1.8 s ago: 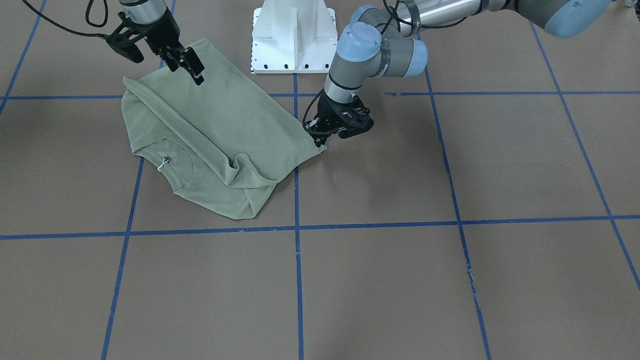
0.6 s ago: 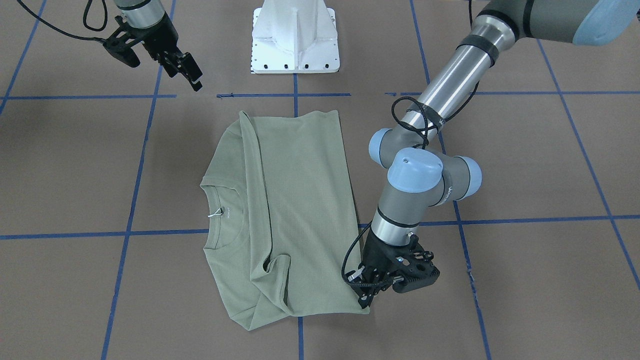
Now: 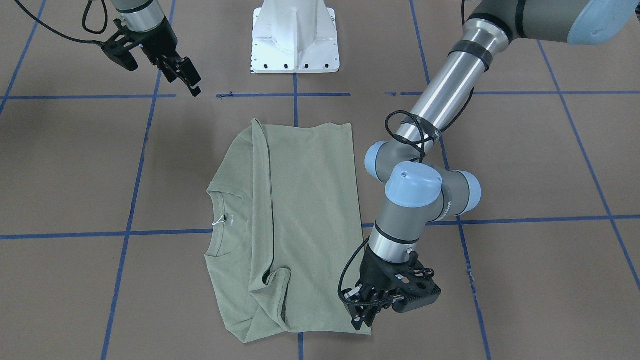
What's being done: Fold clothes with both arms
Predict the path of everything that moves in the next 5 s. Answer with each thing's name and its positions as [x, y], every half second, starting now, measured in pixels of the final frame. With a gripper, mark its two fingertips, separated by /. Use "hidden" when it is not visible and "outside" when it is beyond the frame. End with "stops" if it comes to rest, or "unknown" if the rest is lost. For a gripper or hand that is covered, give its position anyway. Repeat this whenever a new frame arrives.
green T-shirt: [290, 232] [290, 232] [290, 232] [290, 232] [290, 232] [290, 232] [289, 231] [286, 228] [281, 225] stops
robot's left gripper: [363, 325]/[360, 325] [380, 277]/[348, 282] [395, 222]/[365, 220] [402, 211]/[373, 208] [408, 211]/[380, 210] [408, 211]/[381, 210] [406, 210]/[379, 210] [402, 208]/[376, 209] [401, 208]/[375, 209] [401, 208]/[375, 209] [405, 193]/[379, 192]
robot's right gripper: [198, 95]/[175, 82] [229, 122]/[205, 110] [255, 150]/[225, 142] [274, 135]/[241, 135] [266, 132]/[254, 135] [263, 132]/[253, 135] [254, 135]/[253, 136] [219, 129]/[219, 129] [217, 123]/[216, 123] [224, 138]/[200, 141] [254, 195]/[214, 200]

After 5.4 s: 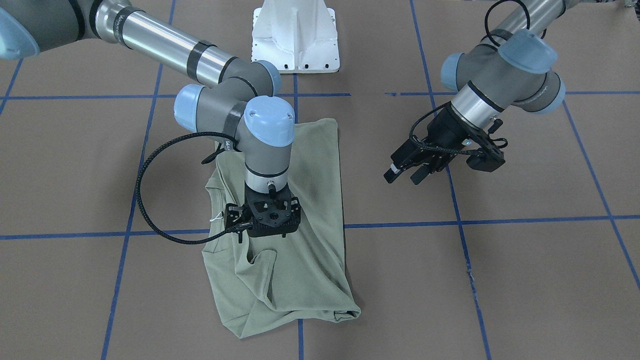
robot's right gripper: [280, 235]/[241, 240] [277, 257]/[263, 261] [283, 259]/[269, 263] [280, 262]/[266, 266] [270, 265]/[269, 265] [247, 290]/[246, 291] [208, 319]/[206, 319] [196, 324]/[194, 324] [193, 328]/[192, 329] [203, 333]/[180, 341] [214, 285]/[167, 297]

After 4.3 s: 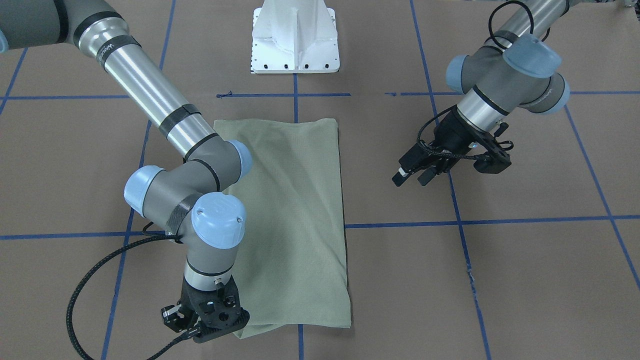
robot's left gripper: [419, 184]/[396, 184] [419, 183]/[395, 183] [418, 184]/[394, 184] [417, 185]/[394, 185] [417, 185]/[393, 185] [418, 185]/[394, 186] [418, 185]/[395, 186] [418, 185]/[395, 186] [418, 184]/[395, 185] [418, 184]/[395, 185] [404, 171]/[383, 175]
robot's right gripper: [197, 332]/[192, 333] [212, 316]/[168, 332] [219, 237]/[177, 238] [233, 168]/[201, 157] [245, 146]/[220, 131] [245, 145]/[221, 130] [246, 145]/[223, 130] [245, 145]/[225, 132] [241, 140]/[233, 135] [239, 138]/[237, 137] [239, 128]/[237, 127]

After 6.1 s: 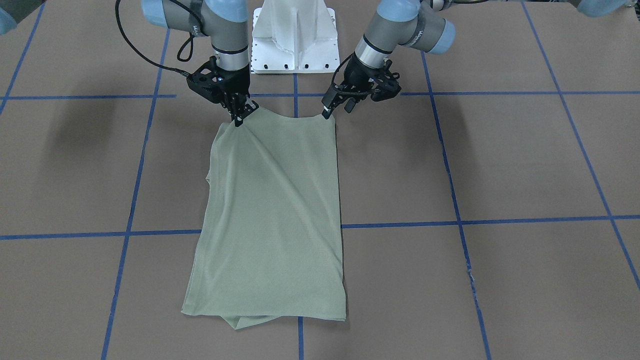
green T-shirt: [271, 220] [271, 220] [271, 220] [271, 220] [271, 210] [272, 184] [272, 175] [273, 186] [274, 195] [274, 201] [273, 207]
robot's left gripper: [340, 111]/[319, 116] [340, 118]/[322, 123] [336, 121]/[322, 125] [334, 125]/[323, 128] [327, 118]/[326, 118] [321, 86]/[321, 86] [316, 57]/[315, 57] [325, 92]/[325, 92] [339, 150]/[339, 151] [343, 190]/[342, 191] [358, 240]/[354, 241]
robot's right gripper: [239, 125]/[237, 124] [238, 126]/[236, 125] [237, 126]/[236, 125] [237, 126]/[236, 125] [238, 124]/[236, 123] [235, 105]/[233, 104] [229, 78]/[228, 77] [228, 111]/[226, 110] [224, 169]/[222, 168] [230, 205]/[228, 204] [221, 254]/[210, 251]

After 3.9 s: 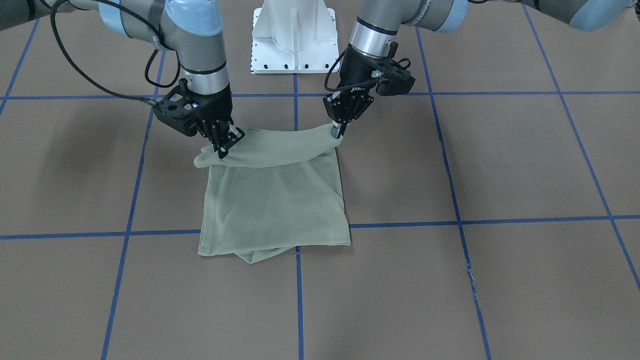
green T-shirt: [274, 194] [274, 200] [273, 206] [273, 210] stops
robot's left gripper: [337, 137]/[336, 137] [342, 182]/[341, 182] [353, 227]/[350, 228] [376, 248]/[352, 254] [390, 218]/[357, 219] [398, 207]/[365, 206] [399, 206]/[367, 206] [399, 206]/[368, 205] [401, 202]/[370, 202] [404, 200]/[373, 200] [410, 193]/[377, 189]
robot's right gripper: [223, 155]/[221, 154] [229, 199]/[227, 198] [225, 240]/[220, 238] [199, 283]/[162, 277] [208, 257]/[167, 253] [238, 207]/[214, 203] [249, 206]/[249, 206] [243, 220]/[243, 220] [214, 246]/[214, 246] [169, 279]/[169, 279] [120, 281]/[120, 281]

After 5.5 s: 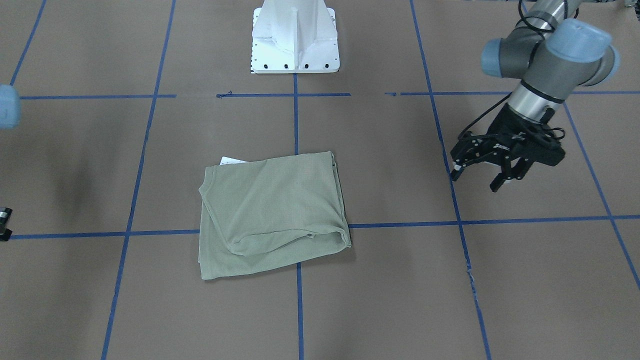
robot's left gripper: [488, 190]/[452, 180] [598, 173]/[556, 161] outside outside outside stops
robot's right gripper: [10, 238]/[10, 238] outside outside outside outside outside outside outside stops

